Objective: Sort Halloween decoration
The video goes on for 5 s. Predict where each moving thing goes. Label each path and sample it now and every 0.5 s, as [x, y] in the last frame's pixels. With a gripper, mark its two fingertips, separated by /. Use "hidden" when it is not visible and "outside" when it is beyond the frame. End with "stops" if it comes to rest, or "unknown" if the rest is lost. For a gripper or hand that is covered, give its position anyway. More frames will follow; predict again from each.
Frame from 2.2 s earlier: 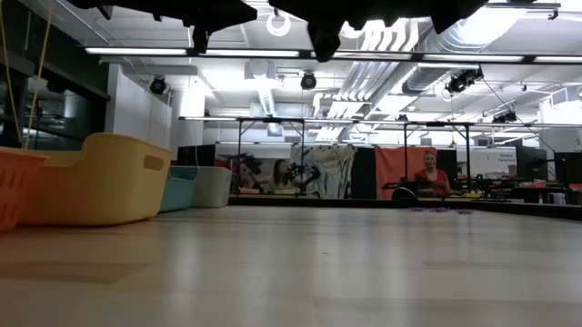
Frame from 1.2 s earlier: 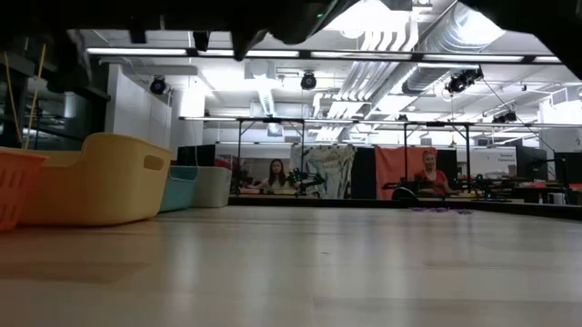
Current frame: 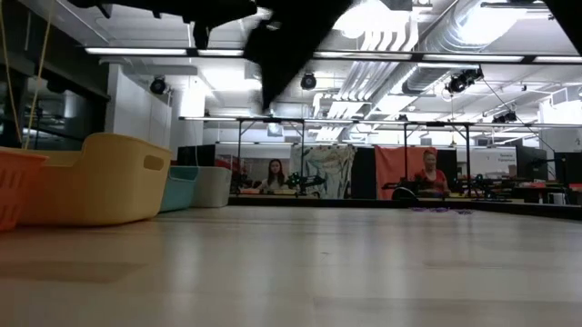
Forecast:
robot's left gripper: [256, 10]/[256, 10] [256, 6]/[256, 6] [256, 7]/[256, 7] [256, 8]/[256, 8] [256, 8]/[256, 8] [255, 8]/[255, 8] outside outside outside stops
robot's right gripper: [279, 91]/[263, 109] outside outside outside outside [528, 160]/[528, 161] [282, 7]/[282, 7] outside [243, 25]/[243, 25] [35, 66]/[35, 66] outside

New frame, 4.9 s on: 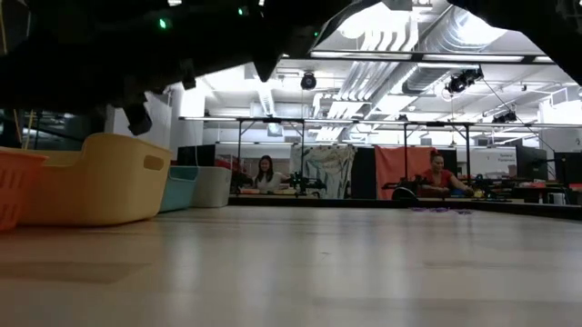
small purple decoration: [464, 212] [464, 212] [464, 212] [464, 212] [464, 212] [464, 212] [464, 212] [464, 212] [464, 212] [427, 160] [390, 108]
robot's left gripper: outside outside outside outside [295, 30]/[295, 30] [295, 21]/[295, 21] outside outside outside outside outside
robot's right gripper: outside outside [205, 85]/[203, 107] [352, 67]/[354, 83] [348, 13]/[348, 14] [347, 15]/[347, 15] [350, 70]/[350, 70] [450, 174]/[450, 174] [451, 204]/[468, 204] [467, 220]/[480, 221] [449, 204]/[449, 204]

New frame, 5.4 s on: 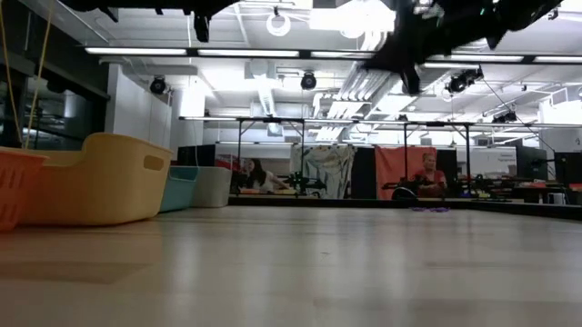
small purple decoration: [361, 66] [352, 29] [336, 36] [243, 115] [50, 93] hidden hidden hidden hidden hidden hidden
robot's left gripper: outside outside [272, 1]/[272, 1] [271, 12]/[271, 12] [270, 13]/[270, 13] [270, 13]/[270, 13] [270, 7]/[270, 7] outside outside [257, 20]/[257, 20] [259, 6]/[259, 6]
robot's right gripper: [358, 76]/[358, 76] [347, 8]/[347, 8] [340, 30]/[340, 30] [259, 132]/[259, 132] [33, 52]/[33, 52] outside [5, 45]/[32, 77] [267, 120]/[245, 137] [436, 167]/[427, 182] [358, 23]/[356, 55] outside/[320, 1]

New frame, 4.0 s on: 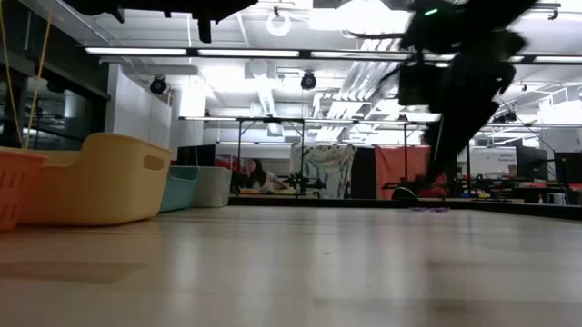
small purple decoration: [418, 209] [418, 209] [418, 209] [418, 209] [418, 209] [419, 209] [407, 195] [349, 126] [326, 72] [304, 17] [224, 65]
robot's left gripper: outside [257, 20]/[257, 20] [259, 6]/[259, 6] [259, 2]/[259, 2] [259, 3]/[259, 3] [259, 3]/[259, 3] [259, 8]/[259, 8] [258, 13]/[258, 13] [258, 12]/[258, 12] [259, 13]/[259, 13] [259, 19]/[259, 19]
robot's right gripper: [436, 167]/[427, 182] [358, 23]/[356, 55] outside/[320, 1] [322, 52]/[323, 54] [395, 175]/[411, 178] [407, 208]/[427, 210] [419, 213]/[420, 213] [334, 115]/[334, 115] [308, 15]/[308, 15] [306, 20]/[306, 20] [235, 68]/[235, 68]

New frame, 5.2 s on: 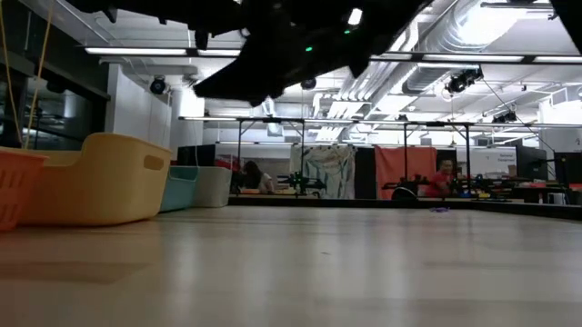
robot's left gripper: [258, 20]/[258, 20] [257, 18]/[257, 18] [257, 12]/[257, 12] [256, 8]/[256, 8] [247, 6]/[247, 6] [246, 11]/[246, 11] [244, 17]/[244, 17] [245, 17]/[245, 17] [247, 13]/[247, 13] [250, 7]/[250, 7] [251, 8]/[251, 8]
robot's right gripper: [198, 89]/[198, 89] [46, 69]/[46, 69] outside [27, 58]/[47, 85] [279, 114]/[266, 129] [419, 156]/[422, 165] [418, 157]/[438, 164] [437, 183]/[458, 188] [436, 184]/[457, 190] [434, 203]/[454, 209] [443, 218]/[455, 219]

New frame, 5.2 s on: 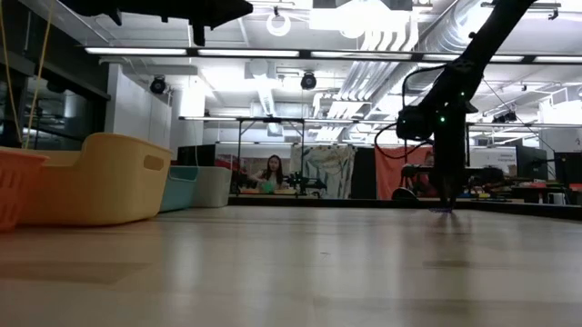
small purple decoration: [442, 210] [394, 117] [356, 28] [344, 19] [236, 27] [129, 36] hidden hidden hidden hidden hidden
robot's left gripper: [252, 8]/[252, 8] [252, 14]/[252, 14] [263, 20]/[263, 20] [274, 15]/[274, 15] [271, 28]/[271, 28] [270, 21]/[270, 21] outside outside outside [266, 18]/[266, 18] [269, 35]/[269, 35]
robot's right gripper: [450, 217]/[452, 217] [395, 122]/[396, 122] [356, 27]/[356, 27] [342, 18]/[342, 18] [330, 36]/[330, 36] [234, 75]/[234, 75] outside outside outside/[10, 12] [342, 110]/[342, 110] [398, 68]/[398, 68]

